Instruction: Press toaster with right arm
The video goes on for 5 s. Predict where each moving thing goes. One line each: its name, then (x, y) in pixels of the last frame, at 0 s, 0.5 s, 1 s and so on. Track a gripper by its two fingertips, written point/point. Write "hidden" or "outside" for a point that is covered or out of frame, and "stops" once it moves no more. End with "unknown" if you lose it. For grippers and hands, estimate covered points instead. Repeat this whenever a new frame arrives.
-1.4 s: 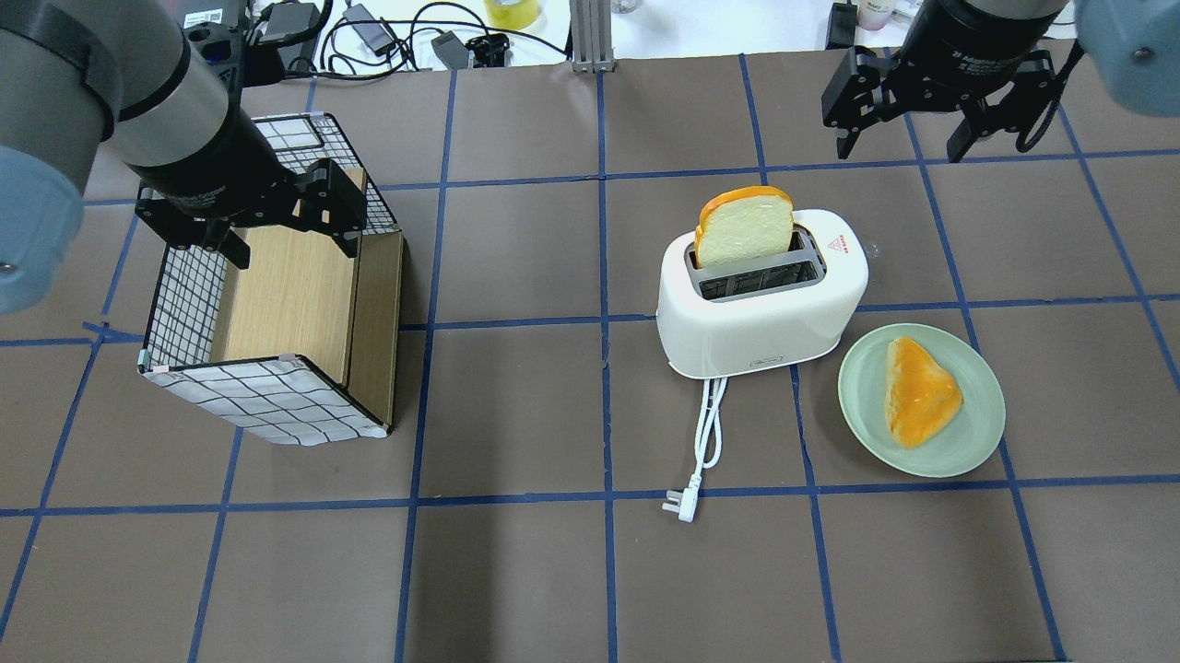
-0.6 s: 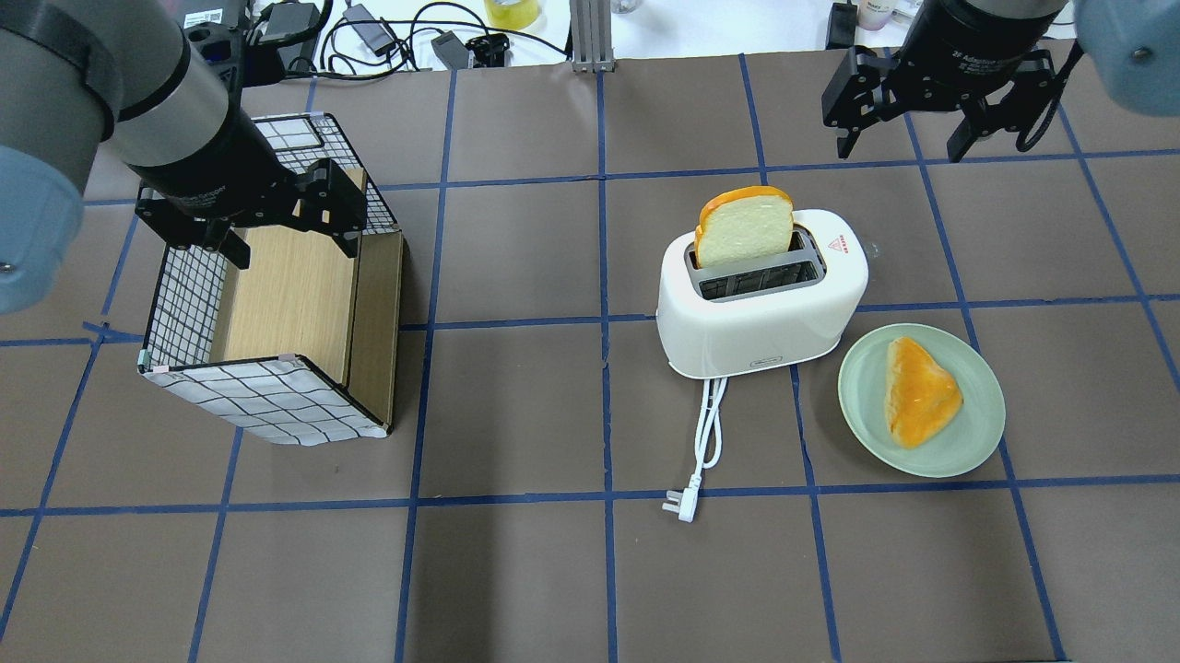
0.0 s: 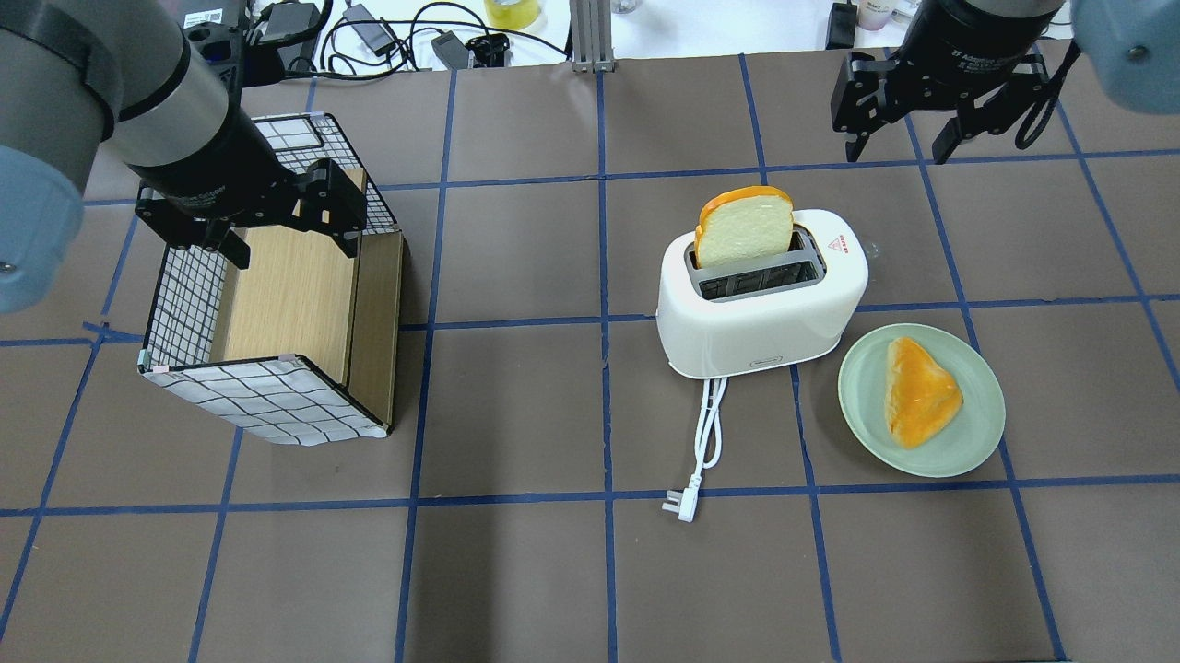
robot's right gripper: (850, 153)/(940, 155) (891, 158)/(895, 158) (899, 160)/(900, 160) (937, 159)/(937, 159) (926, 178)/(926, 178) (895, 213)/(895, 213) (877, 222)/(878, 222) (869, 231)/(869, 231) (866, 238)/(866, 238) (864, 244)/(864, 244) (861, 250)/(861, 250)

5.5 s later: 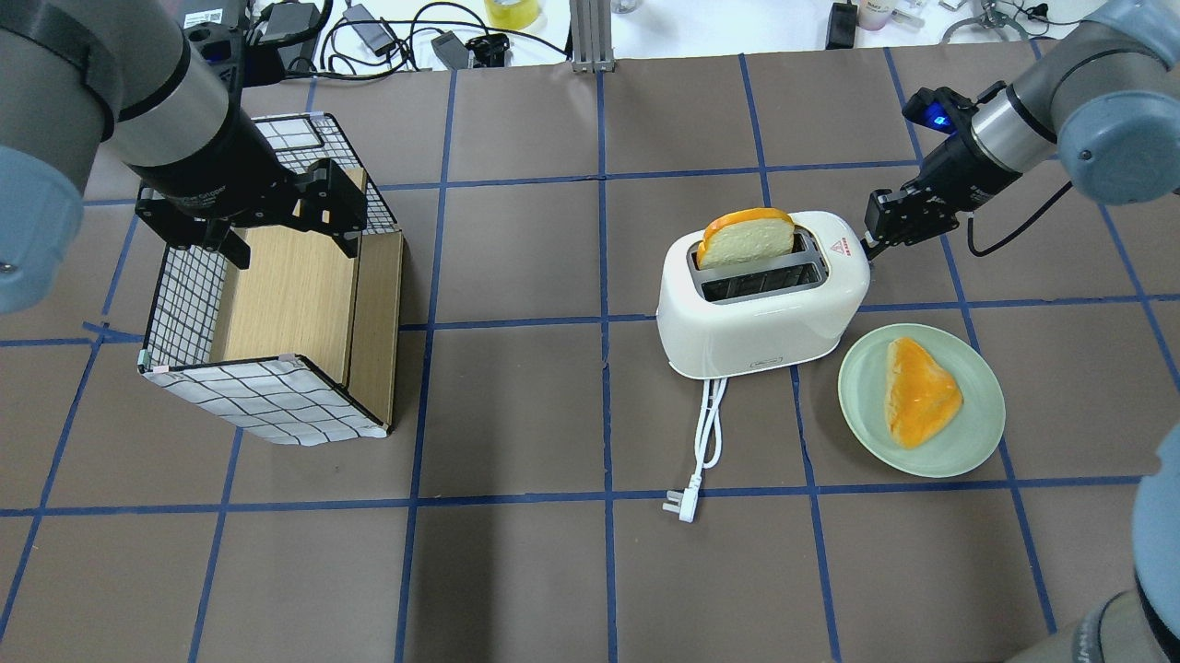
robot's right gripper: (860, 255)/(860, 255) (855, 265)/(855, 265) (852, 271)/(853, 271) (853, 268)/(853, 268) (864, 257)/(864, 257) (884, 246)/(884, 246) (924, 208)/(924, 208) (965, 176)/(966, 176) (903, 172)/(904, 172) (857, 172)/(857, 172) (863, 168)/(863, 168)

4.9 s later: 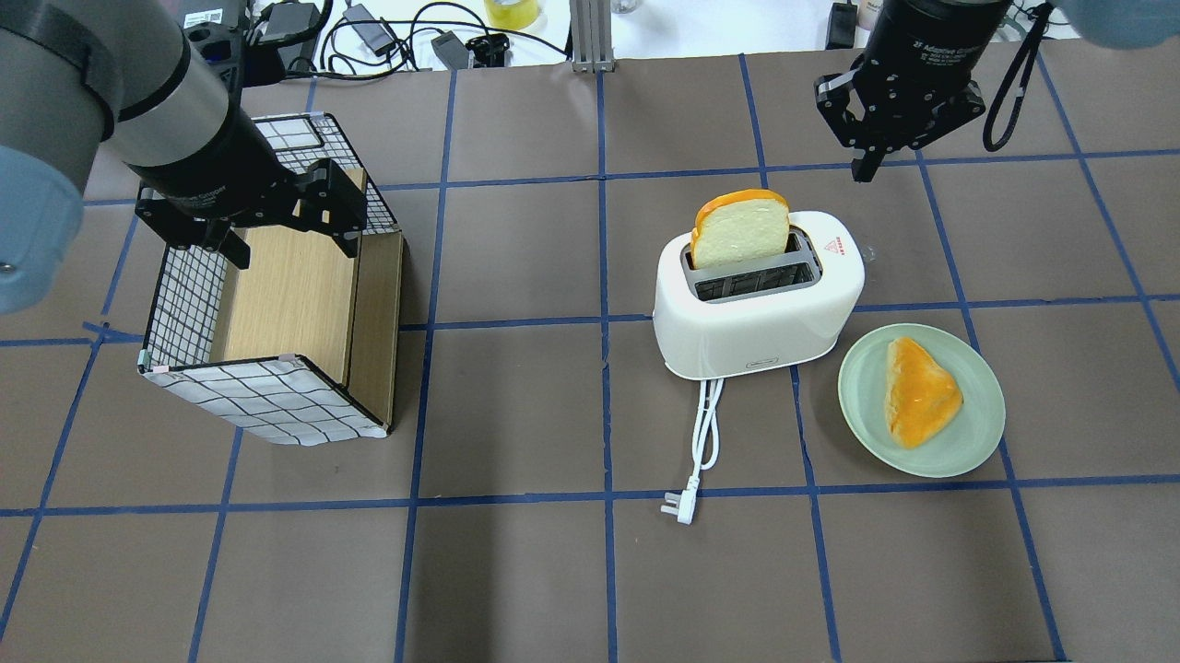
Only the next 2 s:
robot's right gripper: (860, 174)/(861, 174) (868, 136)/(868, 136) (850, 135)/(851, 135) (843, 135)/(857, 136) (814, 126)/(895, 130)

